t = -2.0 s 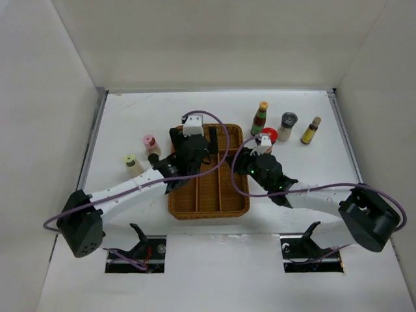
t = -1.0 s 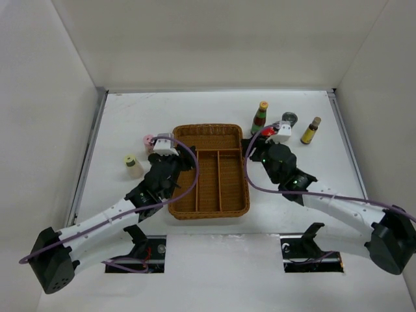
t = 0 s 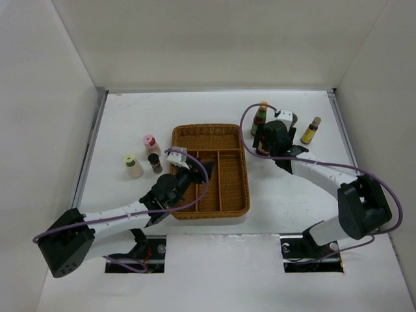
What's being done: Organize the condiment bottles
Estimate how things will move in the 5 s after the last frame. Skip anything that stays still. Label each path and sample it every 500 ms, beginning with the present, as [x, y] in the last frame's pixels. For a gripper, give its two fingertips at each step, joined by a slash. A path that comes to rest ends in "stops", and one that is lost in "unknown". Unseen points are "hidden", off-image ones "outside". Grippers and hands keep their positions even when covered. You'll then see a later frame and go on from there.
red-lidded sauce jar: [266, 142] [264, 142] [257, 139] [231, 152] [229, 156] stops
green-labeled sauce bottle: [259, 120] [259, 120] [259, 120] [259, 120] [259, 120] [259, 120] [259, 120] [259, 120] [259, 120] [259, 116] [216, 114]
robot's left gripper: [200, 158]/[213, 161] [198, 157]/[211, 159] [192, 154]/[207, 156] [180, 150]/[195, 149] [180, 152]/[195, 150] [181, 152]/[195, 151] [180, 152]/[195, 151] [175, 149]/[189, 148] [176, 152]/[190, 150] [177, 153]/[191, 151] [166, 148]/[177, 146]
robot's right gripper: [259, 138]/[279, 142] [259, 138]/[274, 140] [252, 135]/[268, 134] [224, 148]/[239, 145] [220, 151]/[235, 148] [220, 138]/[239, 135] [258, 105]/[271, 108] [254, 103]/[270, 105] [258, 105]/[266, 106] [258, 105]/[266, 105] [216, 95]/[224, 93]

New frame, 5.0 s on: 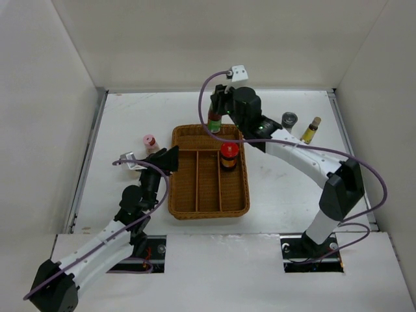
green-labeled sauce bottle: [215, 114] [191, 127] [191, 134] stops
gray-capped salt grinder: [286, 127] [286, 127] [286, 127] [286, 127] [286, 127] [286, 127] [286, 127] [286, 127] [285, 126] [247, 118] [217, 127]
robot's left gripper: [164, 148]/[176, 145] [156, 151]/[167, 147] [156, 152]/[168, 147] [157, 152]/[168, 147] stops
robot's right gripper: [213, 95]/[221, 94] [188, 114]/[195, 112] [184, 122]/[191, 119] [179, 125]/[193, 120] [192, 115]/[208, 111] [276, 106]/[288, 111] [283, 118]/[300, 125] [282, 112]/[298, 118] [281, 114]/[295, 119] [240, 103]/[255, 104] [209, 117]/[223, 116]

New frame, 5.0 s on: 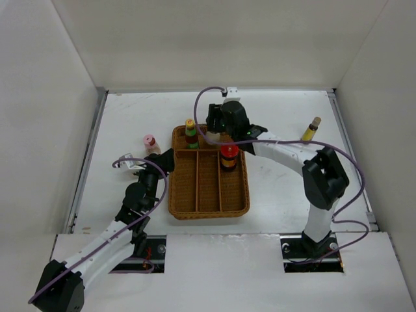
gray-capped salt grinder: [214, 129] [207, 134] stops
slim yellow-labeled bottle: [310, 131] [310, 131] [310, 131] [310, 131] [310, 131] [309, 131] [288, 122] [247, 117] [229, 128] [225, 133] [225, 133]
robot's right gripper: [207, 119]/[221, 118] [202, 127]/[217, 125] [218, 113]/[228, 113] [315, 102]/[325, 109] [314, 116]/[325, 123] [315, 118]/[320, 122] [289, 109]/[295, 112] [243, 101]/[250, 101] [228, 117]/[234, 117] [219, 118]/[231, 117] [227, 105]/[238, 105]

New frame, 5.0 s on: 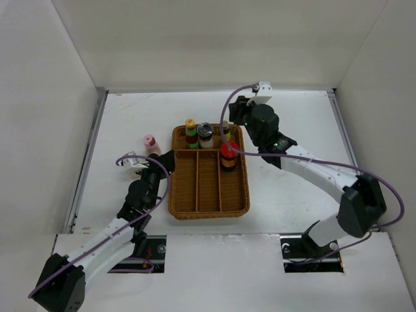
yellow-capped white shaker: [133, 166] [133, 166] hidden hidden hidden hidden hidden hidden hidden [188, 161] [188, 161]
robot's left gripper: [163, 154]/[172, 150] [155, 143]/[160, 139] [122, 158]/[136, 146] [122, 166]/[135, 154] [124, 164]/[134, 155] [123, 164]/[132, 155] [145, 140]/[157, 133] [178, 150]/[190, 146] [180, 156]/[194, 151] [156, 139]/[171, 132] [144, 152]/[157, 144]
robot's right gripper: [230, 104]/[238, 104] [240, 142]/[245, 143] [239, 150]/[246, 150] [240, 149]/[249, 150] stops

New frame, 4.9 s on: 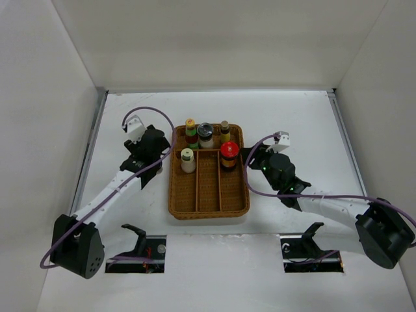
small black-capped spice jar: [155, 163] [155, 163] [155, 163] hidden hidden hidden hidden hidden [211, 161] stops
robot's left gripper: [144, 148]/[157, 140] [147, 159]/[158, 153] [148, 160]/[157, 155] [156, 137]/[166, 133] [198, 134]/[208, 132] [208, 145]/[218, 145] [207, 154]/[217, 154] [200, 155]/[218, 153] [174, 132]/[192, 126] [141, 143]/[157, 134] [142, 143]/[152, 137]

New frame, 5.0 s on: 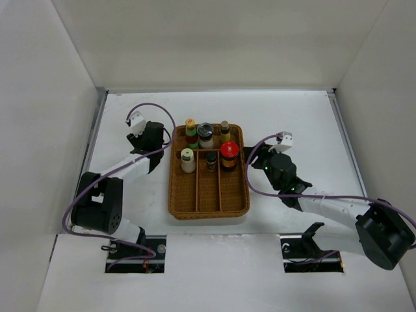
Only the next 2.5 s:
robot's left gripper: [142, 143]/[152, 137] [148, 138]/[159, 133] [153, 162]/[166, 158] [174, 176]/[186, 176] [173, 175]/[196, 173] [162, 160]/[187, 156]

